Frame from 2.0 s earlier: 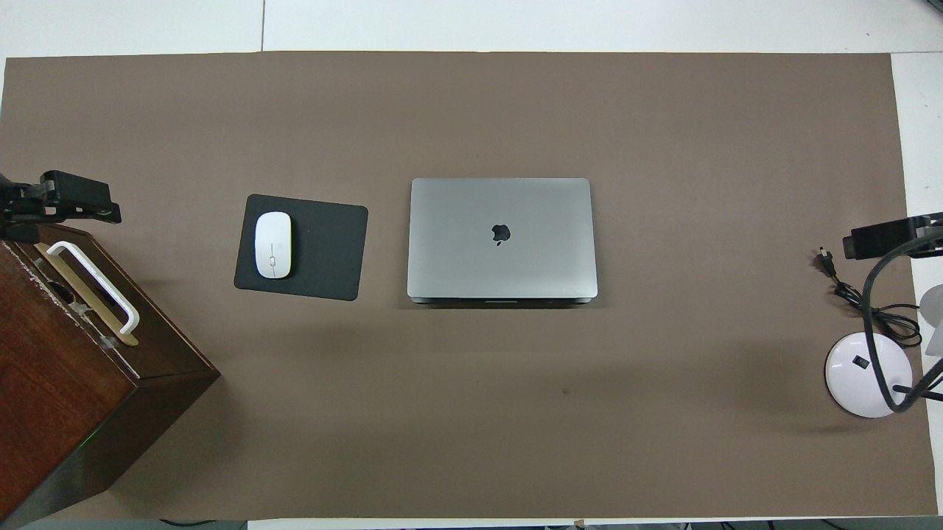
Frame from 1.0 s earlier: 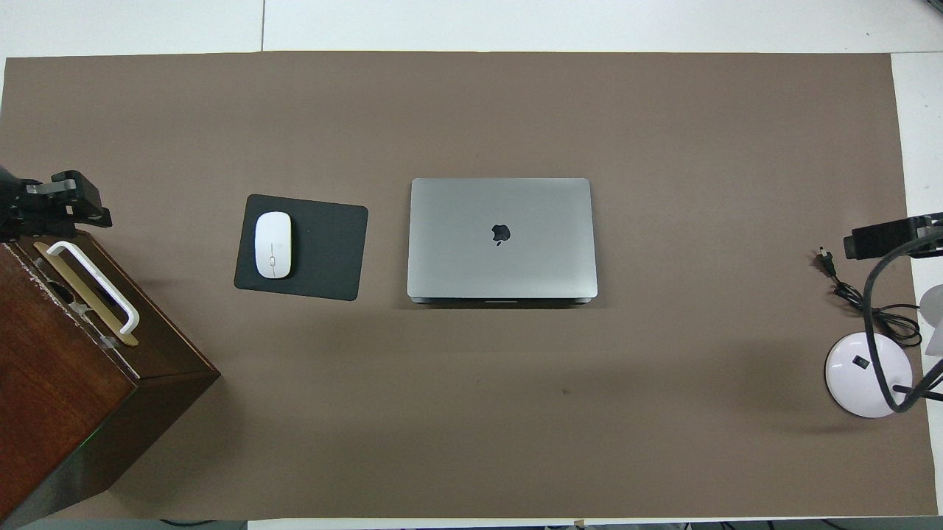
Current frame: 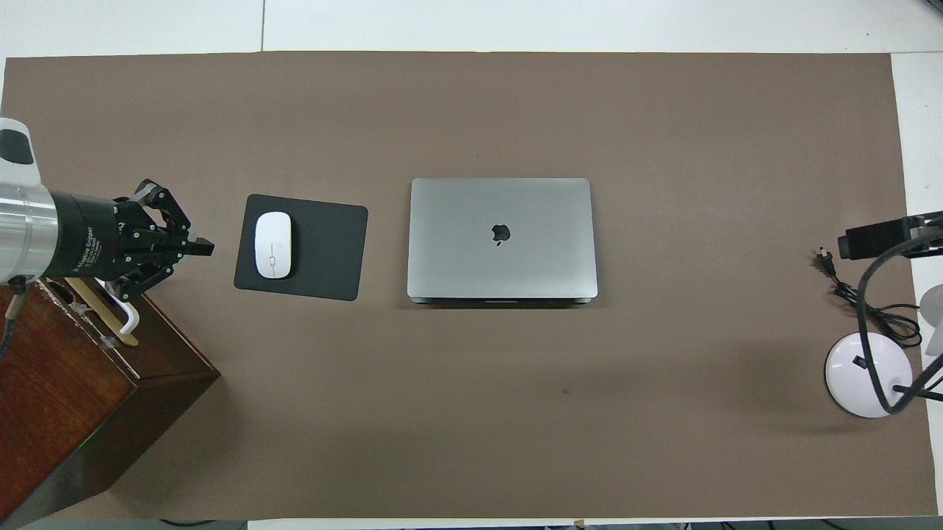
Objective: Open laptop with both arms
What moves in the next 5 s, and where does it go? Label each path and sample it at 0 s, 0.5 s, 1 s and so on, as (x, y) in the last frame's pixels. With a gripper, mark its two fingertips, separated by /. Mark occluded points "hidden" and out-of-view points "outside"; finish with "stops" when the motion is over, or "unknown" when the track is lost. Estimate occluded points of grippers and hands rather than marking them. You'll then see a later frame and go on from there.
robot's left gripper: (208, 245)/(207, 246) (226, 245)/(226, 246) (274, 283)/(274, 284) (336, 278)/(336, 279) (348, 275)/(348, 275) (380, 282)/(381, 282) (401, 279)/(401, 280) (410, 279)/(410, 280) (418, 278)/(419, 279) stops
robot's right gripper: (936, 237)/(845, 247) (846, 227)/(761, 258) (771, 199)/(709, 269) (663, 197)/(637, 281) (604, 211)/(595, 288) (554, 218)/(554, 287) (518, 220)/(517, 281) (501, 227)/(501, 283) (483, 243)/(486, 295) stops

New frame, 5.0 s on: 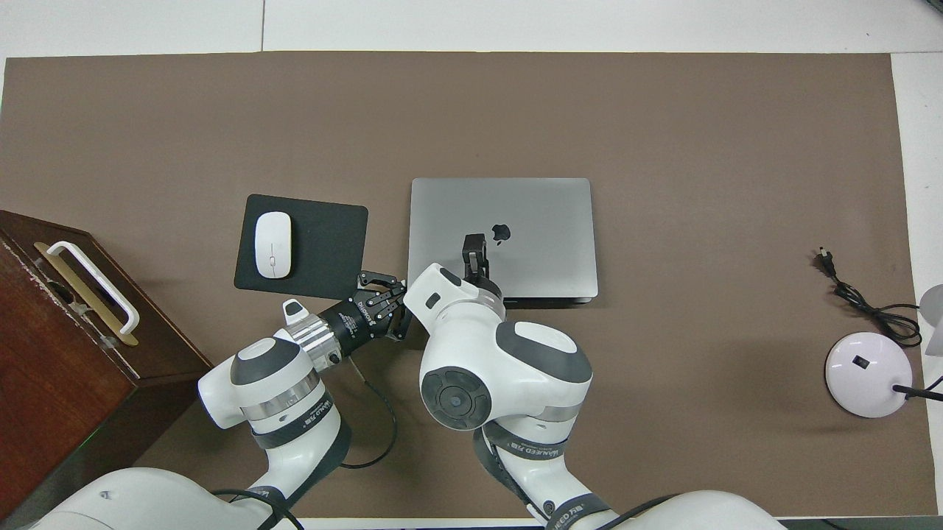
robot's right gripper: (479, 244)/(484, 294) (481, 240)/(487, 290) (482, 234)/(489, 284) (493, 210)/(497, 262) (493, 207)/(497, 258) (495, 199)/(498, 252) (494, 199)/(497, 252) (492, 198)/(495, 252) (491, 194)/(494, 248) (491, 187)/(493, 242) (493, 185)/(494, 241)

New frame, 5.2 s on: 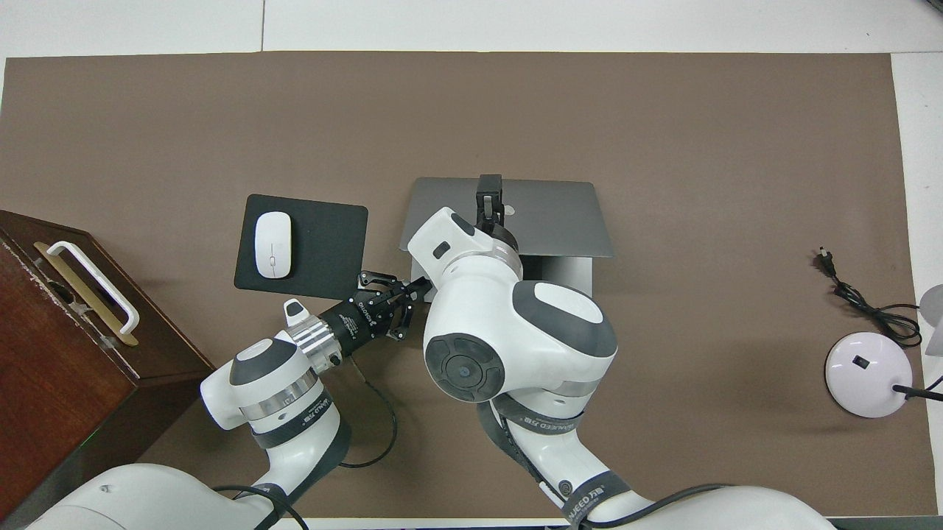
robot's right gripper: (492, 186)/(494, 241) (493, 180)/(494, 236) (492, 174)/(493, 230) (491, 166)/(492, 223) (490, 159)/(491, 216) (490, 147)/(493, 205) (501, 128)/(501, 187) (507, 118)/(506, 179) (505, 109)/(504, 170) (504, 116)/(503, 178) (520, 114)/(511, 182)

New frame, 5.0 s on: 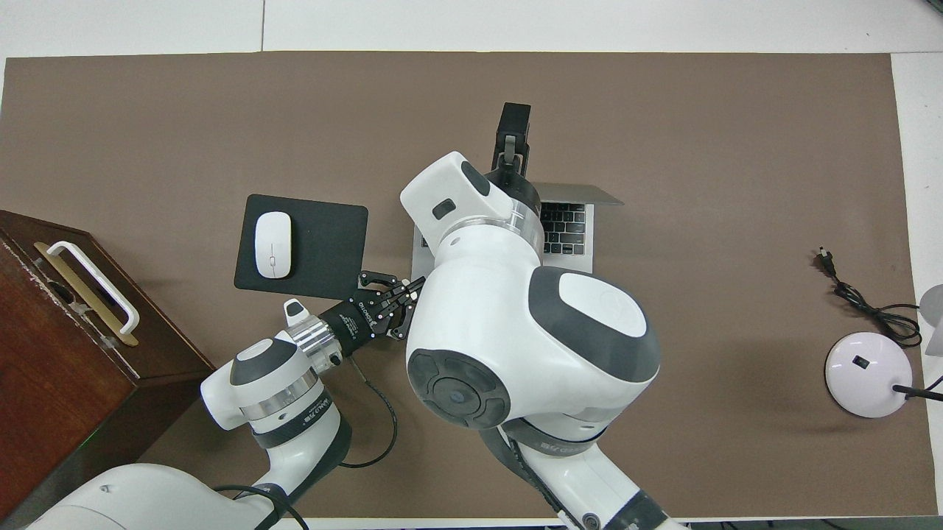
robot's left gripper: (422, 276)/(423, 277) (422, 276)/(423, 277) (422, 276)/(423, 277) (422, 276)/(423, 277) (422, 276)/(423, 277) (422, 276)/(423, 277) (418, 268)/(418, 268) (392, 227)/(392, 228) (351, 186)/(352, 186) (244, 128)/(244, 129) (144, 80)/(144, 80)
robot's right gripper: (518, 114)/(511, 182) (556, 111)/(535, 185) (618, 117)/(574, 192) (712, 120)/(646, 187) (813, 141)/(731, 195) (880, 199)/(786, 225) (920, 240)/(824, 249) (940, 251)/(843, 255) (942, 256)/(849, 257) (931, 224)/(841, 225) (923, 213)/(836, 213)

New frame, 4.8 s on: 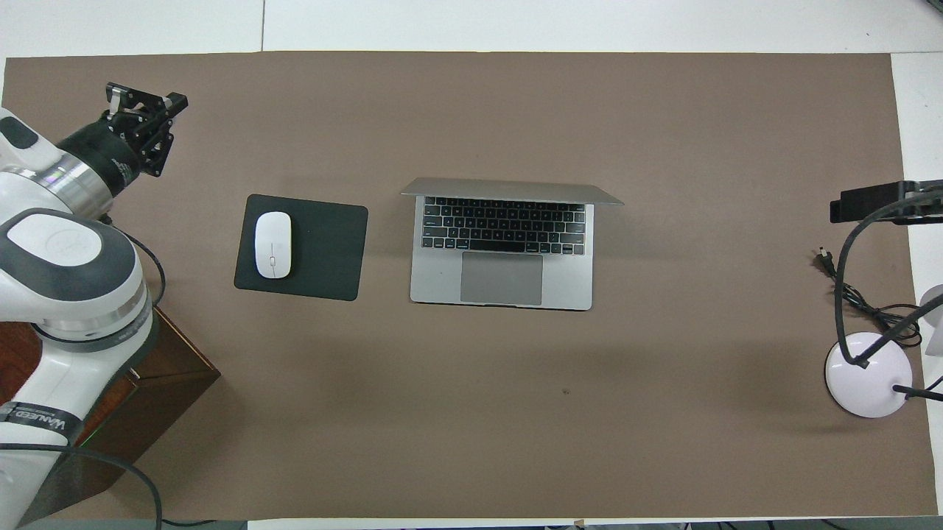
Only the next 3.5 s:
robot's left gripper: (174, 93)/(174, 93) (119, 82)/(118, 83) (80, 147)/(79, 147) (72, 233)/(41, 246) (92, 266)/(22, 291) (80, 252)/(9, 278) (74, 237)/outside (92, 238)/(14, 253)

